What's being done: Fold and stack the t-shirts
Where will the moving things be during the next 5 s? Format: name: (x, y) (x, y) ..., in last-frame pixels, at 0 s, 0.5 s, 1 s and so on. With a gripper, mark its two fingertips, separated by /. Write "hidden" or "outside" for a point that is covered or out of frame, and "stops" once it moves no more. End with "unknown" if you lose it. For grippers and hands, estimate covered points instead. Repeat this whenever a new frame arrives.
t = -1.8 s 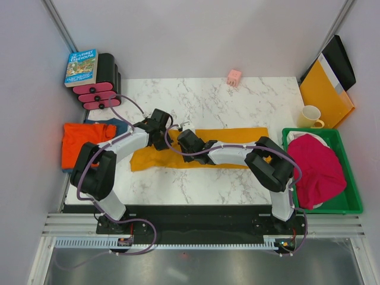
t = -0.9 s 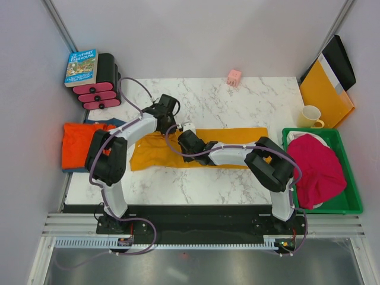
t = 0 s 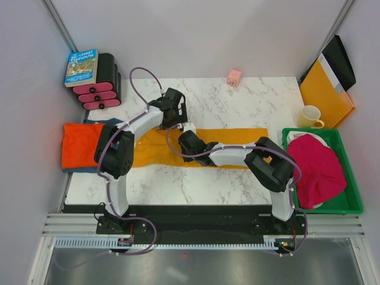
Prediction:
robot's left gripper: (166, 128)/(184, 126) (164, 124)/(168, 123) (164, 133)/(164, 133) (167, 124)/(172, 123) (159, 127)/(172, 124) (167, 154)/(178, 152) (166, 154)/(176, 150) (166, 153)/(176, 150) (166, 153)/(176, 150) (164, 154)/(174, 150) (160, 154)/(171, 150)
robot's right gripper: (185, 155)/(185, 155) (188, 155)/(188, 155) (194, 142)/(195, 141) (206, 147)/(207, 147) (237, 145)/(238, 145) (249, 159)/(249, 159) (266, 161)/(266, 162) (272, 153)/(272, 153) (255, 152)/(255, 152) (267, 160)/(267, 160) (280, 161)/(280, 161)

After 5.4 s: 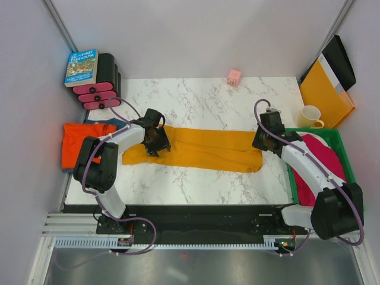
mustard yellow t-shirt: (194, 149) (194, 149) (194, 149) (192, 150) (192, 150) (192, 150) (195, 146) (203, 144) stops
robot's left gripper: (158, 155)/(169, 150) (158, 155)/(169, 150) (158, 155)/(169, 150) (156, 156)/(167, 151) (155, 153)/(166, 148) (149, 160)/(160, 156) (152, 155)/(163, 151) (163, 129)/(173, 126) (181, 115)/(193, 113) (165, 120)/(183, 117) (159, 177)/(175, 174)
robot's right gripper: (255, 144)/(255, 145) (247, 165)/(248, 165) (255, 172)/(256, 173) (271, 167)/(272, 168) (251, 138)/(253, 139) (240, 130)/(241, 130) (238, 136)/(239, 137) (240, 158)/(241, 159) (219, 177)/(221, 177) (226, 155)/(231, 155) (207, 155)/(210, 155)

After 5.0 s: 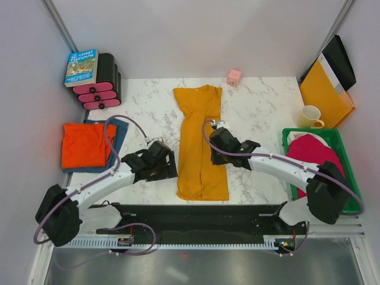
robot's left gripper: (159, 177)/(176, 174) (163, 186)/(178, 183) (169, 191)/(178, 190) (176, 192)/(180, 191) (173, 195)/(173, 195) (158, 203)/(178, 202) (161, 188)/(181, 187) (165, 183)/(183, 183) (167, 188)/(180, 187) (180, 188)/(180, 188) (181, 188)/(181, 188)
robot's right gripper: (212, 159)/(215, 159) (195, 156)/(196, 156) (193, 157)/(193, 157) (191, 156)/(191, 156) (190, 156)/(190, 156) (189, 155)/(190, 155) (203, 152)/(209, 151) (224, 175)/(230, 175) (225, 178)/(231, 178) (224, 184)/(230, 184) (217, 191)/(227, 191)

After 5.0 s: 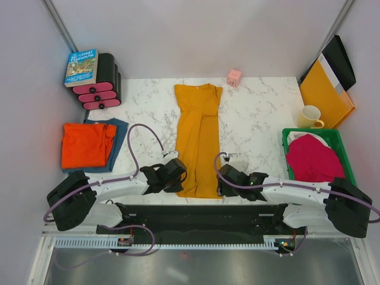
mustard yellow t-shirt: (198, 141) (198, 141) (198, 142) (198, 142) (198, 143) (198, 144) (198, 141) (198, 128) (198, 123) stops
robot's left gripper: (181, 188)/(181, 188) (177, 190)/(183, 190) (178, 192)/(178, 192) (172, 195)/(179, 194) (172, 196)/(174, 196) (174, 196)/(174, 196) (181, 183)/(181, 183) (183, 160)/(183, 160) (184, 125)/(184, 125) (184, 122)/(184, 122) (172, 119)/(190, 117)
robot's right gripper: (217, 191)/(227, 190) (212, 194)/(220, 194) (214, 195)/(219, 196) (214, 196)/(221, 196) (218, 197)/(224, 197) (220, 198)/(220, 198) (216, 191)/(216, 191) (221, 158)/(221, 158) (218, 126)/(218, 126) (215, 123)/(215, 123) (210, 118)/(221, 118)

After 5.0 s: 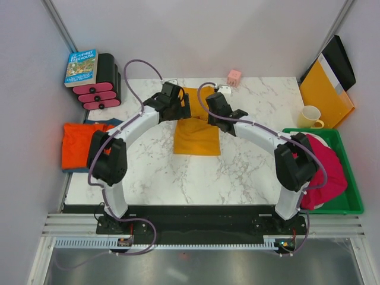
mustard yellow t-shirt: (198, 122) (198, 123) (201, 139) (205, 152) (205, 152) (205, 148) stops
robot's left gripper: (172, 118)/(189, 116) (188, 146)/(191, 146) (186, 172)/(188, 172) (181, 178)/(190, 178) (184, 169)/(189, 169) (182, 171)/(188, 171) (173, 170)/(190, 170) (173, 180)/(184, 181) (180, 180)/(186, 180) (185, 180)/(185, 180) (186, 181)/(186, 181)
robot's right gripper: (212, 118)/(216, 118) (209, 141)/(209, 141) (210, 165)/(210, 165) (213, 165)/(217, 165) (205, 157)/(205, 157) (207, 148)/(207, 148) (209, 136)/(219, 137) (222, 177)/(231, 177) (223, 182)/(232, 182) (229, 189)/(240, 190) (217, 184)/(228, 184)

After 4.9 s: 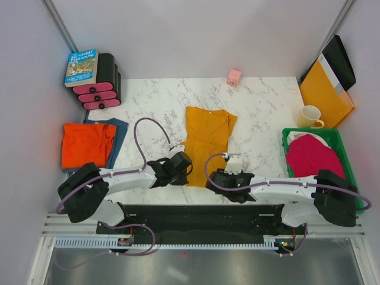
mustard yellow t-shirt: (205, 148) (205, 148) (205, 148) (206, 152) (207, 151) (208, 141) (207, 131) (207, 125) (207, 124) (208, 133) (208, 142)
robot's left gripper: (186, 180)/(186, 180) (186, 181)/(186, 181) (186, 181)/(186, 181) (183, 183)/(183, 183) (185, 182)/(185, 182) (196, 151)/(196, 151) (192, 119)/(192, 119) (198, 108)/(200, 108) (187, 109)/(203, 108) (194, 138)/(203, 138) (186, 149)/(203, 149)
robot's right gripper: (220, 186)/(231, 187) (217, 184)/(229, 185) (220, 186)/(226, 187) (220, 191)/(220, 191) (219, 181)/(219, 181) (231, 148)/(231, 148) (228, 121)/(228, 121) (226, 112)/(226, 112) (223, 109)/(223, 109) (218, 132)/(218, 132) (220, 142)/(220, 142)

